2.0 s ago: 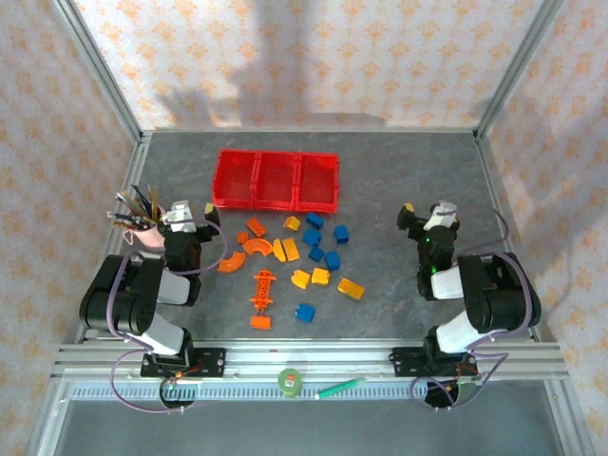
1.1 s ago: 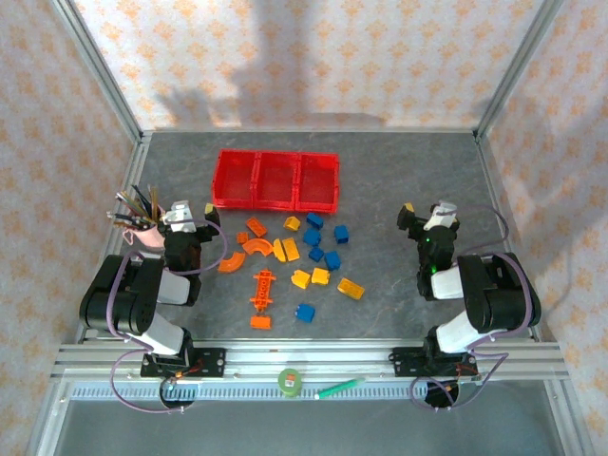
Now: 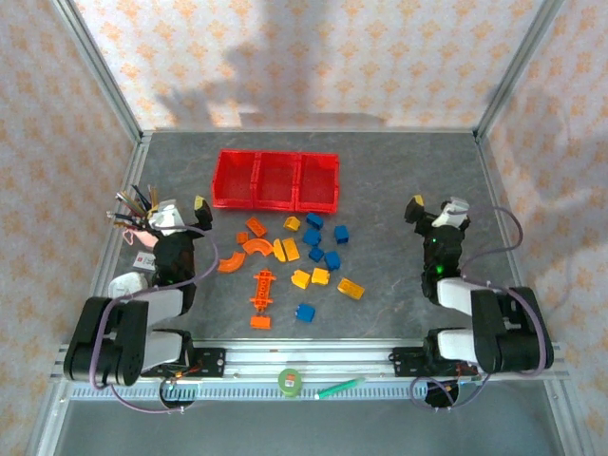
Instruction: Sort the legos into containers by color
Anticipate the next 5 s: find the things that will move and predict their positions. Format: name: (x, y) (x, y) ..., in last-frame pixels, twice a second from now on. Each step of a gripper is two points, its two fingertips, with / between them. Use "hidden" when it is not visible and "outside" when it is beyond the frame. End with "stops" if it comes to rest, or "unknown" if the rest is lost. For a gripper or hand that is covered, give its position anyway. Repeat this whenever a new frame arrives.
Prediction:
robot's left gripper: (160, 206)/(196, 198) (162, 205)/(190, 190) (178, 223)/(201, 205) (212, 230)/(240, 216) (231, 227)/(261, 220) (238, 223)/(267, 220) (240, 223)/(266, 219) (241, 227)/(261, 223) (246, 227)/(259, 224) (247, 228)/(257, 225) (237, 210)/(247, 207)
robot's right gripper: (421, 198)/(453, 208) (425, 193)/(447, 214) (385, 200)/(409, 215) (328, 217)/(356, 220) (305, 230)/(333, 225) (308, 229)/(337, 224) (308, 229)/(337, 223) (309, 229)/(337, 224) (310, 229)/(339, 224) (310, 226)/(339, 221) (304, 220)/(333, 215)

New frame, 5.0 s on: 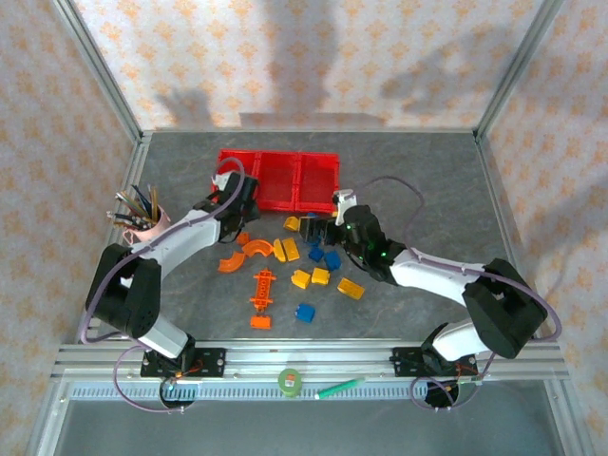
robot's left gripper: (236, 209)/(246, 206) (229, 166)/(238, 163) (224, 172)/(242, 167) (230, 220)/(253, 217) (231, 239)/(252, 237) (233, 240)/(251, 237) (236, 238)/(247, 236) (229, 225)/(240, 223) (223, 175)/(233, 171) (224, 175)/(238, 172) (217, 186)/(234, 180)
robot's right gripper: (304, 219)/(333, 215) (298, 206)/(327, 204) (300, 209)/(330, 207) (297, 231)/(325, 227) (292, 240)/(320, 236) (292, 242)/(320, 238) (291, 242)/(319, 237) (286, 232)/(314, 229) (282, 213)/(310, 212) (286, 210)/(314, 209) (287, 215)/(316, 213)

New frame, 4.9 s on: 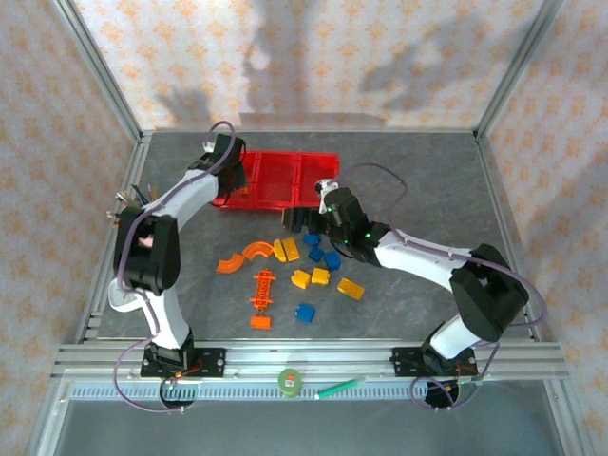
orange curved brick: (257, 250) (257, 250) (257, 250) (256, 247) (255, 244) (253, 235) (247, 204) (240, 174) (240, 166) (241, 174) (241, 177)
robot's left gripper: (220, 182)/(236, 177) (227, 219)/(247, 216) (243, 236)/(261, 236) (242, 244)/(259, 244) (244, 243)/(253, 243) (249, 243)/(249, 242) (246, 237)/(247, 237) (229, 179)/(229, 179) (230, 167)/(230, 167) (221, 166)/(230, 163) (210, 215)/(223, 210)
robot's right gripper: (287, 213)/(316, 211) (283, 232)/(312, 228) (290, 240)/(320, 238) (291, 240)/(320, 238) (292, 240)/(321, 238) (291, 240)/(321, 238) (290, 237)/(319, 235) (288, 210)/(317, 211) (289, 207)/(318, 207) (289, 208)/(319, 208) (285, 230)/(314, 227)

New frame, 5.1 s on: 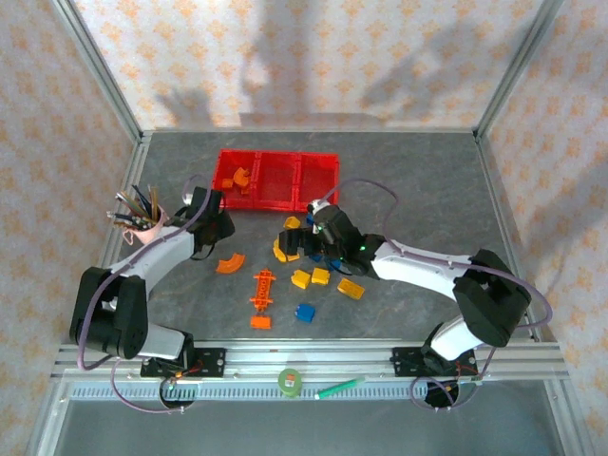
orange curved brick: (230, 264) (230, 264) (231, 267) (232, 272) (234, 271) (234, 272) (234, 271) (232, 248) (229, 185) (239, 178) (232, 186)
robot's left gripper: (211, 230)/(225, 224) (218, 246)/(235, 238) (223, 256)/(242, 249) (228, 265)/(243, 260) (229, 264)/(238, 261) (228, 265)/(238, 262) (232, 263)/(234, 263) (230, 237)/(230, 237) (225, 174)/(225, 174) (230, 167)/(237, 164) (221, 169)/(234, 164)
robot's right gripper: (283, 238)/(312, 234) (284, 242)/(313, 240) (285, 243)/(314, 241) (285, 243)/(314, 241) (285, 244)/(314, 241) (285, 244)/(314, 241) (285, 244)/(314, 241) (279, 233)/(308, 231) (289, 210)/(318, 211) (290, 208)/(320, 208) (296, 213)/(325, 213)

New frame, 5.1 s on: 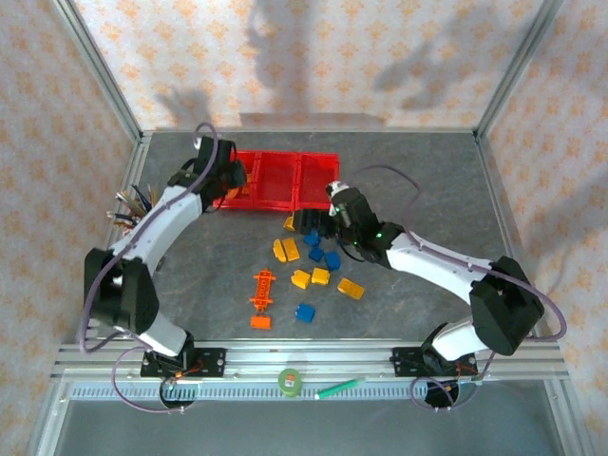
orange lego chassis: (262, 290) (262, 290) (262, 290) (263, 290) (264, 285) (252, 237) (238, 177) stops
robot's left gripper: (222, 175)/(237, 171) (238, 244)/(259, 241) (250, 275)/(273, 274) (256, 283)/(276, 283) (259, 281)/(269, 281) (243, 227)/(252, 225) (224, 174)/(233, 171) (225, 166)/(240, 162) (221, 189)/(243, 183) (229, 255)/(255, 250) (245, 299)/(274, 296)
robot's right gripper: (297, 217)/(327, 217) (292, 257)/(321, 252) (294, 261)/(322, 257) (294, 260)/(323, 256) (294, 259)/(322, 256) (280, 237)/(308, 234) (286, 211)/(315, 214) (287, 213)/(316, 214) (287, 228)/(315, 226) (288, 270)/(315, 259) (296, 275)/(321, 264)

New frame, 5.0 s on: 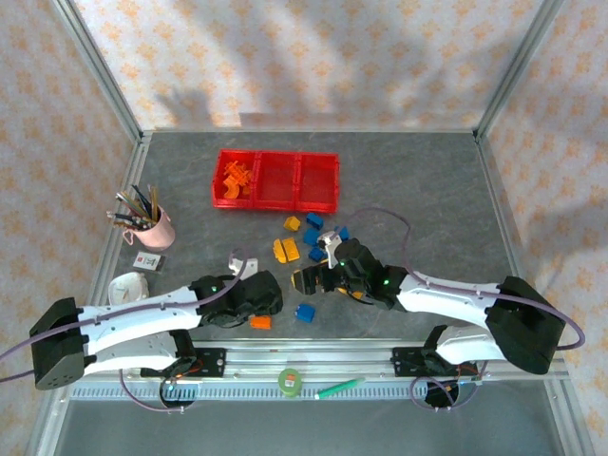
orange rectangular brick: (260, 322) hidden hidden hidden hidden hidden hidden hidden (229, 177) stops
robot's left gripper: (245, 300)/(274, 297) (244, 317)/(273, 315) (250, 317)/(271, 317) (253, 317)/(269, 316) (245, 263)/(261, 258) (221, 190)/(235, 184) (222, 170)/(237, 164) (215, 167)/(237, 159) (213, 210)/(241, 199) (207, 247)/(236, 232) (207, 253)/(235, 237)
robot's right gripper: (296, 276)/(321, 264) (295, 274)/(321, 263) (295, 274)/(320, 263) (295, 274)/(321, 263) (289, 248)/(316, 240) (288, 222)/(317, 220) (288, 220)/(317, 217) (287, 218)/(317, 215) (274, 228)/(304, 221) (271, 239)/(292, 233) (271, 246)/(283, 242)

